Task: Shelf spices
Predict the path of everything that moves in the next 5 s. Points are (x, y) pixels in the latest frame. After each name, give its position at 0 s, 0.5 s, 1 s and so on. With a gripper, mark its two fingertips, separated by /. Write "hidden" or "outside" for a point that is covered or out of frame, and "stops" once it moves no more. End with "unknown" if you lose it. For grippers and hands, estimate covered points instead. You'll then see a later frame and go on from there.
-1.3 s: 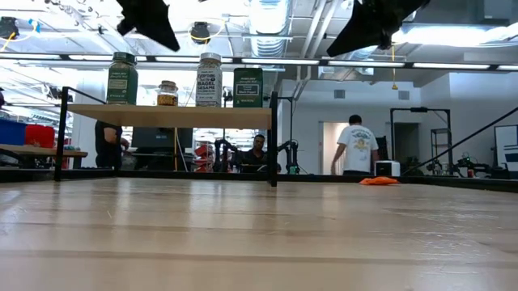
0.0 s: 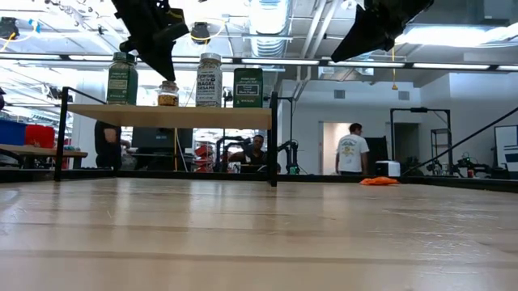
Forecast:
robot's left gripper: (172, 81)/(172, 81) (173, 81)/(173, 81) (174, 80)/(174, 80) (173, 79)/(173, 79) (173, 76)/(173, 76) (173, 74)/(173, 74) (189, 32)/(189, 32) outside outside outside outside
robot's right gripper: (333, 59)/(333, 59) (333, 59)/(333, 60) (333, 59)/(333, 60) (333, 59)/(333, 60) (335, 62)/(335, 62) (335, 62)/(336, 62) (336, 60)/(336, 61) (339, 54)/(339, 55) (334, 44)/(334, 44) (315, 14)/(315, 15) outside

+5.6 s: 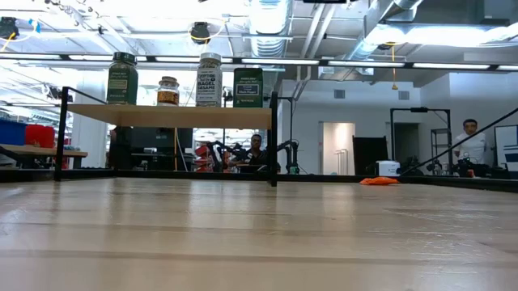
green black pepper tin: (248, 88) (248, 88) (248, 88) (248, 88) (247, 88) (246, 87) (243, 85) (237, 80) (245, 106) (250, 141) (248, 160)
robot's right gripper: outside (279, 22)/(286, 29) (252, 57)/(259, 63) (244, 76)/(250, 80) (244, 74)/(249, 79) (244, 73)/(246, 76) (243, 71)/(245, 74) (235, 55)/(235, 61) (245, 79)/(246, 83) (252, 127)/(252, 128) (249, 144)/(250, 145)

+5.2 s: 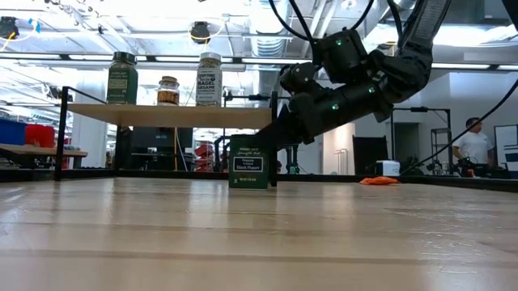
robot's left gripper: outside outside outside (179, 24)/(179, 24) (199, 44)/(199, 44) (201, 58)/(201, 58) (216, 77)/(216, 77) (208, 50)/(208, 49) (198, 59)/(198, 59) (204, 80)/(204, 80) (212, 83)/(212, 83)
robot's right gripper: (248, 144)/(250, 145) (250, 112)/(252, 114) (242, 32)/(249, 38) (239, 43)/(245, 49) (241, 51)/(247, 56) (241, 53)/(247, 57) (242, 56)/(248, 60) (240, 41)/(247, 47) (237, 29)/(246, 38) (233, 31)/(242, 39) (223, 52)/(233, 59)

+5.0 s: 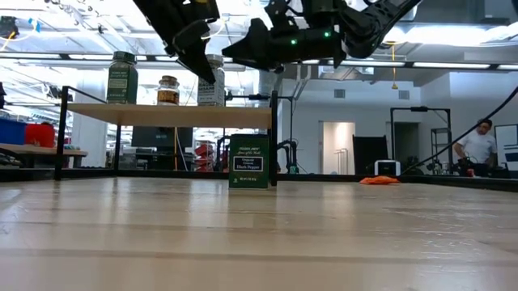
bagel sesame seasoning jar: (211, 82) (211, 82) (211, 82) (210, 81) (210, 81) (209, 81) (209, 80) (209, 78) (212, 69) (224, 61) (282, 65)
robot's left gripper: (212, 83)/(212, 83) (202, 76)/(202, 76) (196, 83)/(196, 83) (194, 86)/(194, 86) (195, 84)/(195, 84) (196, 84)/(196, 84) (197, 84)/(197, 84) (197, 73)/(197, 73) (190, 44)/(190, 44) (185, 25)/(185, 25) (186, 12)/(186, 12)
robot's right gripper: (223, 52)/(233, 59) (217, 36)/(226, 46) (200, 47)/(211, 55) (199, 55)/(210, 63) (199, 56)/(210, 63) (199, 57)/(209, 63) (200, 56)/(207, 61) (202, 55)/(209, 61) (206, 41)/(209, 50) (218, 26)/(214, 38) (274, 30)/(269, 40)

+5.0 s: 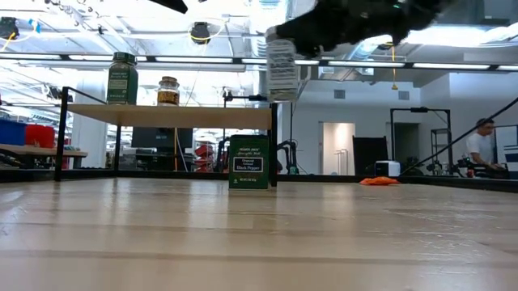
bagel sesame seasoning jar: (282, 65) (310, 106) (302, 135) (299, 148) (300, 151) stops
robot's left gripper: (186, 12)/(186, 12) (187, 12)/(187, 12) (190, 7)/(190, 7) (192, 4)/(192, 4) (192, 3)/(192, 3) (186, 27)/(186, 27) (180, 51)/(183, 50) (177, 60)/(184, 61) (169, 77)/(175, 76) (165, 83)/(172, 82) (167, 87)/(173, 85)
robot's right gripper: (274, 30)/(269, 40) (305, 76)/(300, 82) (297, 108)/(291, 109) (298, 120)/(289, 121) (296, 106)/(288, 109) (304, 74)/(296, 80) (307, 56)/(302, 63) (298, 41)/(294, 49) (299, 47)/(295, 54) stops

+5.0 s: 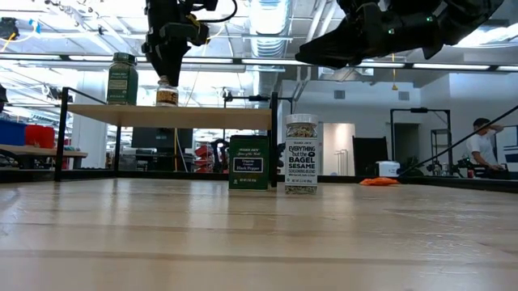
small corked jar with orange label: (167, 91) (167, 91) (167, 91) (172, 92) (168, 92) (155, 85) (143, 97) (136, 138) (131, 158) (128, 165) (128, 166)
robot's left gripper: (167, 87)/(173, 85) (167, 86)/(172, 85) (169, 85)/(172, 84) (172, 90)/(178, 88) (170, 104)/(176, 103) (162, 96)/(160, 90) (149, 109)/(131, 102) (154, 151)/(139, 151) (143, 166)/(128, 166) (144, 164)/(122, 164) (155, 123)/(133, 115)

